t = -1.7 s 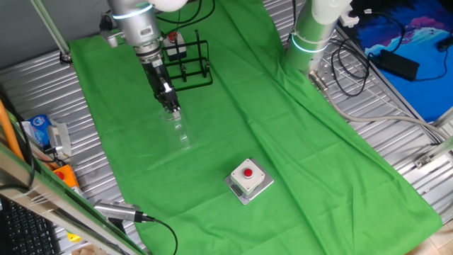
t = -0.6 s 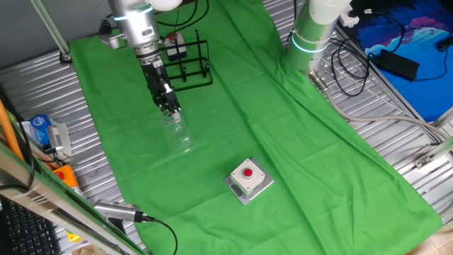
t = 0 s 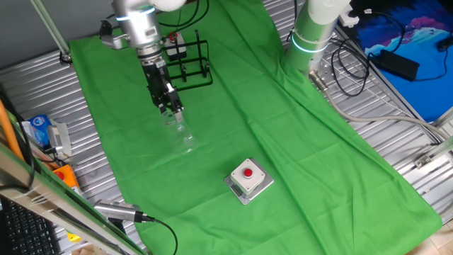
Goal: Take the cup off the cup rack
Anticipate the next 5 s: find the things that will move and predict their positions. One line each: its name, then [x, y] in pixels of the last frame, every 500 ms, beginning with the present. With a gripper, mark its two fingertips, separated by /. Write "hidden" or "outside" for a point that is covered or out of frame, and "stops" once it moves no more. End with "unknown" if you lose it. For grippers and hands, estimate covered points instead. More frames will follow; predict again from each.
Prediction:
clear plastic cup with handle: [178, 133] [179, 131] [177, 126] [165, 133] [144, 158] [134, 169] stops
gripper: [178, 121]/[166, 116] [182, 119]/[162, 112] [178, 114]/[157, 108] [172, 111]/[151, 105] [169, 110]/[147, 104] [170, 110]/[147, 103] [170, 115]/[144, 105] [172, 116]/[149, 107] [176, 120]/[158, 114] [180, 121]/[162, 116] [179, 123]/[161, 117]

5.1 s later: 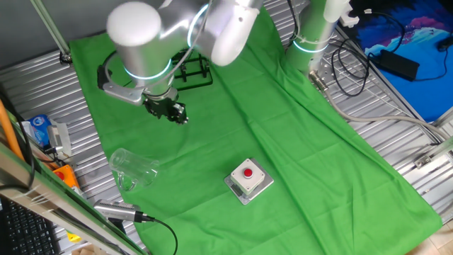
gripper: [178, 123]/[161, 117] [167, 127]/[149, 121] [157, 131]/[140, 124] [148, 140]/[131, 133] [139, 152]/[123, 144] [139, 157]/[123, 149] [140, 160]/[125, 150] [140, 161]/[124, 152] [140, 161]/[125, 151] [140, 160]/[123, 151] [133, 170]/[112, 157]

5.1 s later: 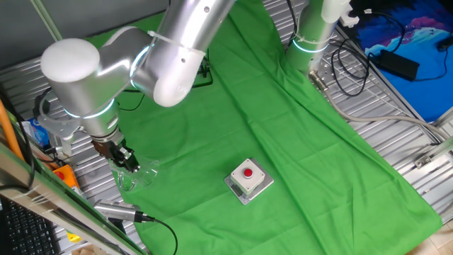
clear plastic cup with handle: [134, 169] [134, 169] [134, 169] [134, 169] [134, 169] [133, 169] [131, 167] [125, 163] [118, 160] stops
gripper: [132, 171]/[111, 157] [136, 174]/[116, 160] [142, 174]/[123, 159] [145, 172]/[126, 157] [145, 173]/[127, 158] [146, 172]/[128, 157] [145, 171]/[129, 158] [140, 165]/[130, 157] [134, 154]/[130, 152] [132, 151]/[131, 151] [136, 154]/[127, 149]

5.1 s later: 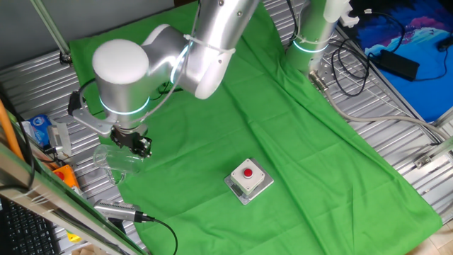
clear plastic cup with handle: [118, 160] [118, 160] [118, 160] [118, 160] [118, 160] [118, 160] [118, 157] [126, 148] [137, 140] [148, 136] [160, 132]
gripper: [138, 155]/[126, 148] [142, 157]/[125, 148] [144, 160]/[127, 152] [144, 158]/[126, 153] [141, 156]/[126, 153] [134, 152]/[128, 152] [127, 147]/[125, 147] [126, 136]/[125, 136] [131, 126]/[130, 125] [138, 122]/[137, 122] [149, 117]/[148, 117]

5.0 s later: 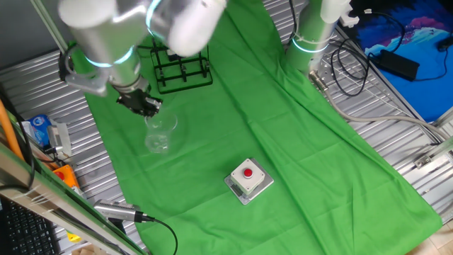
clear plastic cup with handle: [160, 132] [164, 128] [166, 126] [165, 127] [166, 127] [179, 128] [184, 129] [186, 130] stops
gripper: [149, 117]/[148, 117] [154, 114]/[153, 114] [155, 114]/[154, 114] [155, 114]/[154, 114] [155, 114]/[154, 114] [168, 117]/[167, 117] [178, 117]/[177, 117] [181, 118]/[180, 118] [179, 120]/[177, 120] [181, 120]/[168, 116] [181, 116]/[158, 109]

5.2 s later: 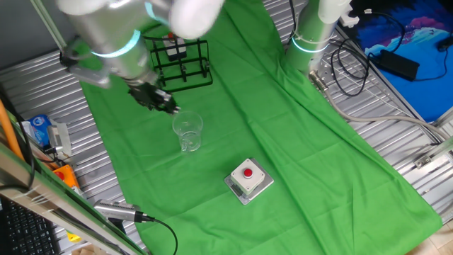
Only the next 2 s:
gripper: [173, 115]/[151, 108] [157, 108]/[150, 107] [145, 104]/[145, 104] stops

